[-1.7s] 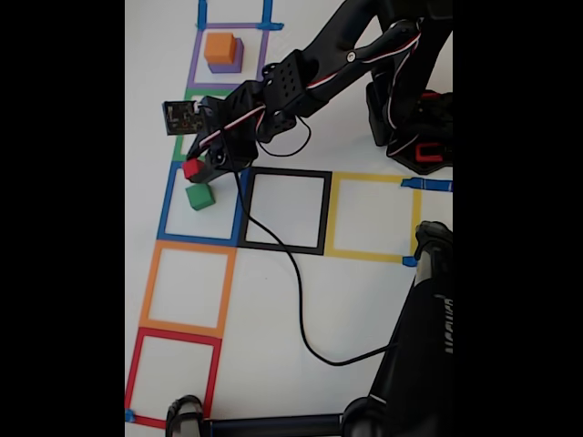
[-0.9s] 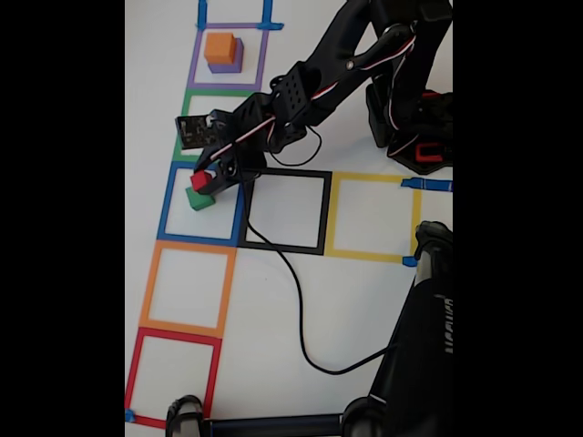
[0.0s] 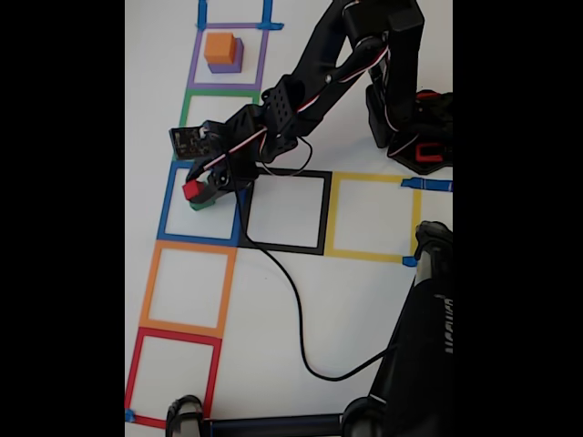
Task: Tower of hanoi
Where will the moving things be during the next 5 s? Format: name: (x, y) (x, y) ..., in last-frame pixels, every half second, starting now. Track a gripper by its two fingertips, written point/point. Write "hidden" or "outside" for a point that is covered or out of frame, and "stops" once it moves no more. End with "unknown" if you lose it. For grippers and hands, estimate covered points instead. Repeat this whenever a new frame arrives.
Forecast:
black robot gripper: (187, 179)/(190, 200) (185, 178)/(192, 210) (170, 175)/(177, 209) outside outside outside outside outside (213, 2)/(190, 37) (223, 6)/(199, 52) (229, 11)/(204, 64)

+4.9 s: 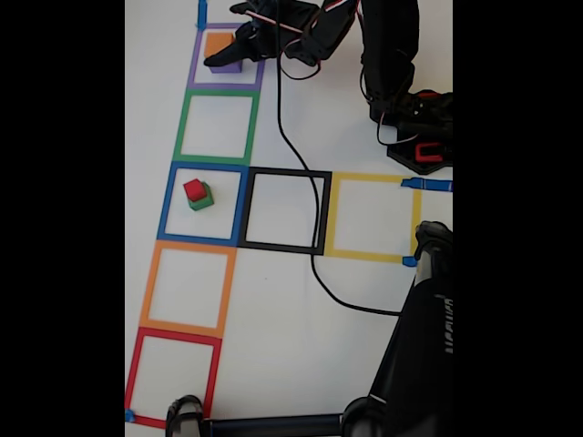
orange cube: (220, 48) (220, 48) (220, 48) (220, 48) (220, 48) (220, 48) (220, 48) (218, 48) (216, 47) (206, 46) (193, 41)
black robot gripper: (230, 9)/(205, 63) (226, 15)/(202, 67) (222, 22)/(200, 72) (223, 24)/(201, 72) (225, 27)/(203, 71) (226, 29)/(206, 69) (227, 31)/(208, 65) (227, 33)/(209, 63) (225, 34)/(207, 63) (215, 31)/(199, 62) (203, 28)/(190, 58)

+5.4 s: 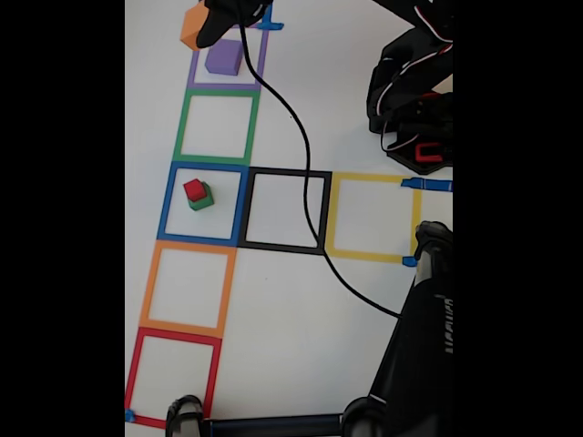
orange cube: (197, 26) (212, 63) (210, 95) (214, 107) (220, 108) (224, 113) (226, 117) stops
black robot gripper: (207, 15)/(198, 45) (217, 48)/(213, 78) (215, 79)/(209, 111) (219, 90)/(212, 123) (224, 91)/(217, 123) (227, 95)/(220, 128) (227, 99)/(221, 132) (218, 97)/(213, 135) (209, 87)/(206, 117) (212, 72)/(213, 85) (240, 60)/(243, 79)

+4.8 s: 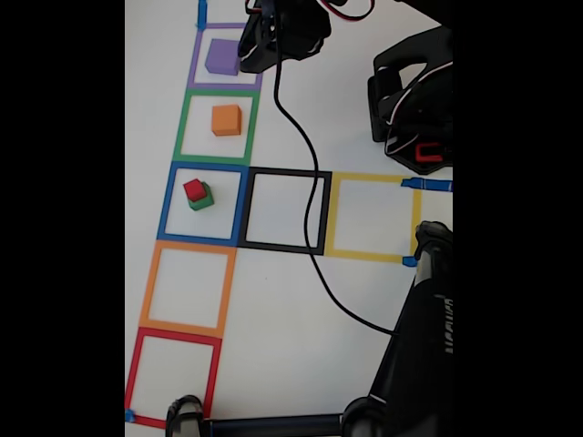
black robot gripper: (240, 54)/(241, 67) (241, 72)/(246, 102) (203, 111)/(213, 160) (190, 129)/(201, 183) (190, 146)/(203, 197) (185, 163)/(199, 213) (181, 171)/(196, 220) (184, 174)/(198, 222) (185, 176)/(195, 215) (184, 176)/(189, 204) (178, 173)/(182, 199)

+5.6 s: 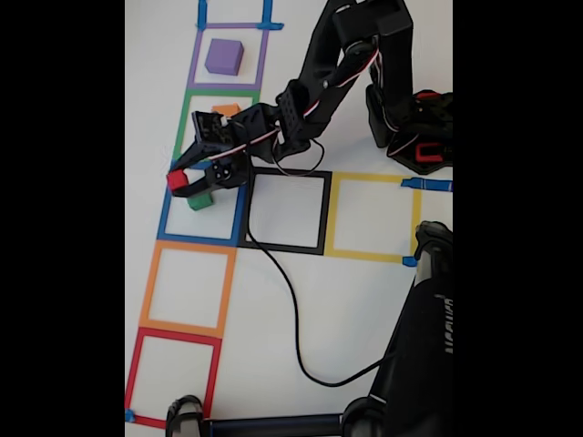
red cube: (178, 181) (172, 136) (181, 71) (192, 1) (200, 33) (203, 34) (217, 39) (224, 43) (224, 44) (226, 46) hidden
black robot gripper: (170, 170)/(174, 194) (167, 125)/(169, 148) (175, 65)/(173, 79) (185, 0)/(180, 4) (198, 25)/(194, 41) (203, 24)/(195, 43) (218, 28)/(209, 48) (226, 32)/(216, 52) (225, 32)/(214, 54) (221, 32)/(208, 59) (210, 24)/(198, 49)

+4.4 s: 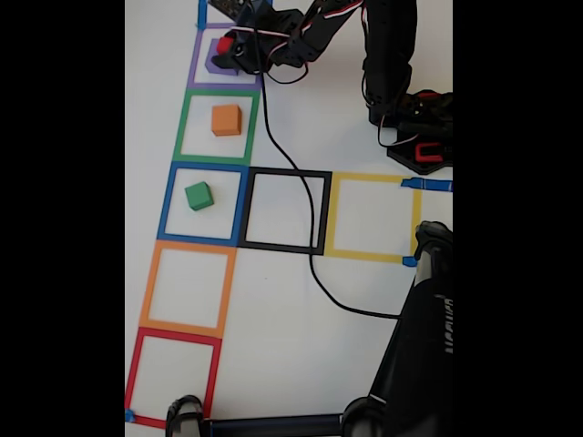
black robot gripper: (224, 34)/(211, 60) (212, 28)/(199, 56) (207, 14)/(201, 27) (212, 40)/(213, 58) (210, 76)/(217, 112) (209, 112)/(220, 165) (205, 136)/(220, 192) (209, 144)/(225, 200) (200, 160)/(218, 214) (188, 169)/(205, 222) (191, 173)/(208, 224)

